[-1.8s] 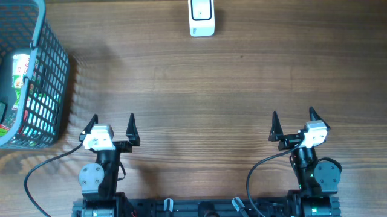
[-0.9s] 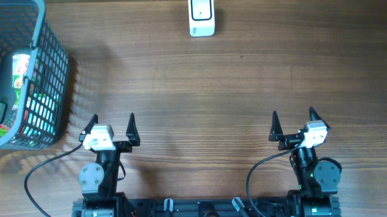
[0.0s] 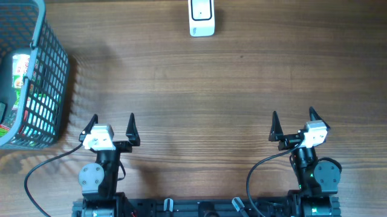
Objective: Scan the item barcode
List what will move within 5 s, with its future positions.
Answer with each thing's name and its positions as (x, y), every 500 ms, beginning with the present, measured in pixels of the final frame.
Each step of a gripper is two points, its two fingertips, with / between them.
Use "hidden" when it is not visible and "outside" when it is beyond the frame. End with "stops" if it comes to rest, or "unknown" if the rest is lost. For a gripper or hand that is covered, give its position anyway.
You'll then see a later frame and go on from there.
robot's left gripper: (98, 115)/(131, 115) (104, 114)/(136, 116) (115, 107)/(147, 118) (93, 96)/(130, 105) (58, 18)/(101, 11) (5, 19)/(48, 7) outside (0, 80)/(30, 67) (2, 69)/(33, 63) (16, 74)/(44, 69) (20, 74)/(41, 70)

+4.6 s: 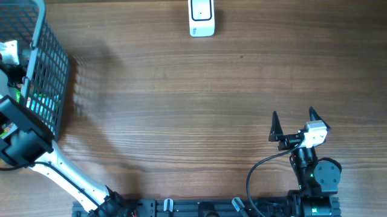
cup of instant noodles: hidden hidden hidden hidden (176, 69) (213, 87) (233, 96) stops
robot's left gripper: (18, 75)/(46, 70) (16, 71)/(38, 67) outside (0, 31)/(27, 17) (146, 67)/(168, 61) (213, 92)/(231, 92) (222, 98)/(249, 96) (217, 94)/(245, 93) (217, 87)/(246, 88) (214, 89)/(242, 92) (152, 28)/(188, 26)

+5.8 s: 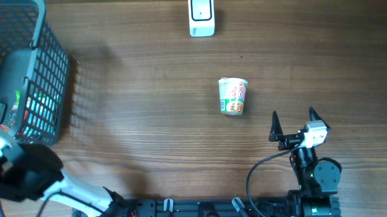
robot's left gripper: outside outside/(22, 93) (16, 115)/(41, 96) (21, 115)/(43, 99) (17, 106)/(41, 88) (0, 94)/(25, 71) (23, 114)/(43, 89) (5, 107)/(22, 77) (7, 112)/(16, 80) (23, 128)/(28, 98) (37, 130)/(42, 102)

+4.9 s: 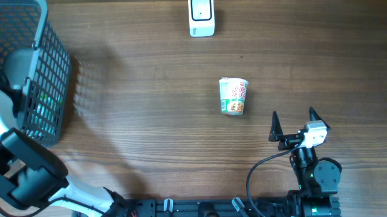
teal packet: (39, 115) (37, 113) (30, 100) (31, 76) (67, 62) (118, 66) (182, 87) (199, 92) (199, 93) (201, 96) (201, 96)
robot's left gripper: (31, 129)/(36, 100) (39, 127)/(42, 105) (37, 113)/(37, 113) outside (0, 65)/(0, 65) (131, 72)/(131, 72) (189, 92)/(190, 91) (179, 84)/(194, 67) (188, 92)/(188, 91) (185, 103)/(191, 100) (193, 91)/(193, 91)

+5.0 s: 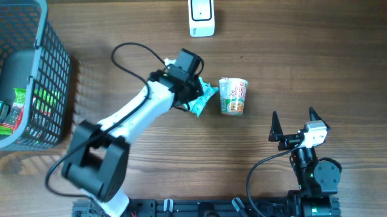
robot's left gripper: (193, 93)/(193, 93) (198, 102)/(201, 101) (190, 93)/(190, 93) (191, 104)/(191, 104) (184, 93)/(184, 93) (183, 106)/(183, 106) (182, 108)/(183, 108) (80, 37)/(104, 20) outside (9, 117)/(34, 100) (15, 117)/(44, 103)

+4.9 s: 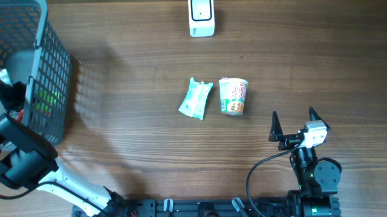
green candy bag: (28, 114) (28, 114) (29, 110) (29, 110) (28, 110) (27, 111) (27, 111) (27, 105) hidden (96, 40) (135, 69)
red stick sachet: (21, 118) hidden (21, 115) (21, 115) hidden hidden hidden hidden hidden (99, 61) (138, 81)
robot's left gripper: (11, 116)/(40, 102) (20, 113)/(50, 106) (17, 101)/(47, 100) (18, 103)/(48, 102) (17, 114)/(48, 113) (16, 117)/(47, 113) (30, 117)/(34, 116) (36, 103)/(36, 102) outside (36, 17)/(36, 17) (151, 73)/(152, 73)

